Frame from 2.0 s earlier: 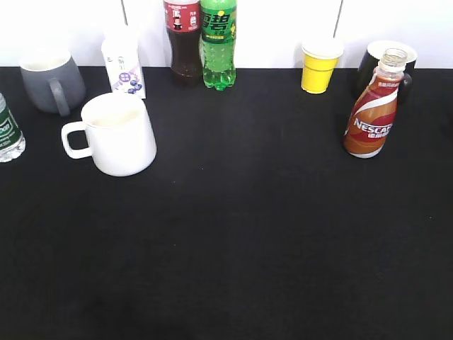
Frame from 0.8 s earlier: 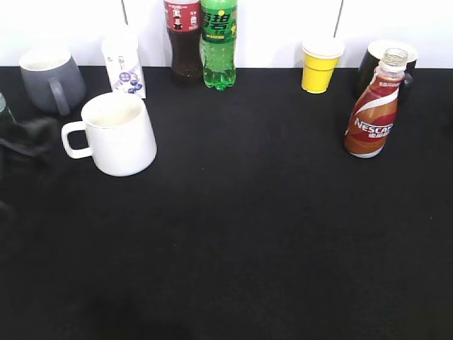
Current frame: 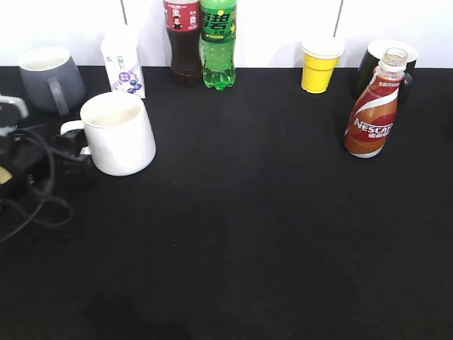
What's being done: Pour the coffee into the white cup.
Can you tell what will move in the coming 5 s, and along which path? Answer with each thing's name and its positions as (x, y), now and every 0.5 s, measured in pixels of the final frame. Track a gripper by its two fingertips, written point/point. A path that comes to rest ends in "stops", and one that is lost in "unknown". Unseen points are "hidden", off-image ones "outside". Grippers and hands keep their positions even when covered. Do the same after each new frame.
white mug: (115, 132) (129, 130) (171, 126) (188, 127) (188, 129) (189, 131) (194, 133) (271, 130) (291, 95) (305, 100) (305, 102)
Nescafe coffee bottle: (374, 109) (374, 109) (374, 109) (374, 109) (374, 109) (373, 109) (373, 107) (382, 42) (393, 4) (410, 14) (408, 11)
robot's left gripper: (50, 132)/(82, 134) (100, 108)/(105, 109) (178, 85)/(181, 87) (178, 90)/(181, 92) (178, 92)/(181, 94) (178, 92)/(180, 94) (178, 92)/(180, 94) (258, 86)/(261, 89) (266, 56)/(270, 58) (282, 62)/(285, 65) (282, 63)/(286, 65)
robot's right gripper: outside outside outside outside (392, 134)/(431, 127) (350, 119)/(383, 112) (351, 118)/(378, 112) (357, 57)/(389, 24) (369, 9)/outside (367, 18)/outside (368, 20)/outside

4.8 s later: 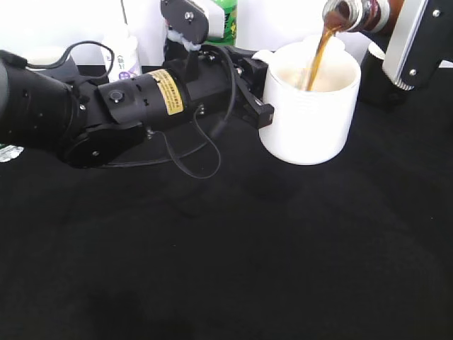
white mug: (306, 101) (305, 103) (305, 105) (304, 107) (286, 97) (202, 107) (149, 118) (141, 119) stops
Nescafe coffee bottle: (409, 12) (406, 10) (404, 8) (404, 7) (393, 3) (380, 5) (379, 8) (383, 3) (370, 46) (352, 101) (351, 101)
robot's left gripper: (282, 63)/(286, 65) (282, 64)/(285, 66) (281, 65)/(285, 68) (281, 67)/(285, 69) (277, 57)/(281, 59) (169, 75)/(172, 77) (104, 105)/(108, 105) (92, 108)/(112, 110) (58, 98)/(81, 102) (59, 102)/(82, 107) (31, 144)/(58, 145)
robot's right gripper: (368, 20)/outside (371, 18)/outside (372, 16)/outside (373, 14)/outside (357, 23)/outside (350, 11)/outside (351, 12)/outside (351, 11)/outside (336, 92)/(365, 85) (327, 125)/(362, 114) (379, 129)/(423, 119)

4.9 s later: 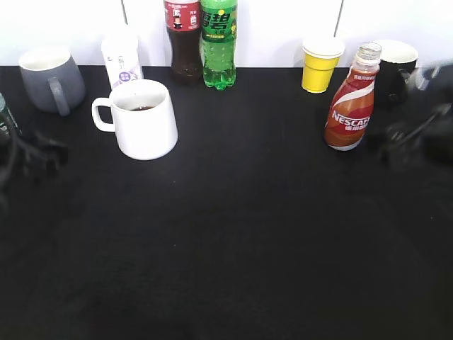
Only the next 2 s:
robot's left gripper: (37, 148)/(63, 150) outside stops
robot's right gripper: (375, 136)/(417, 127) outside stops

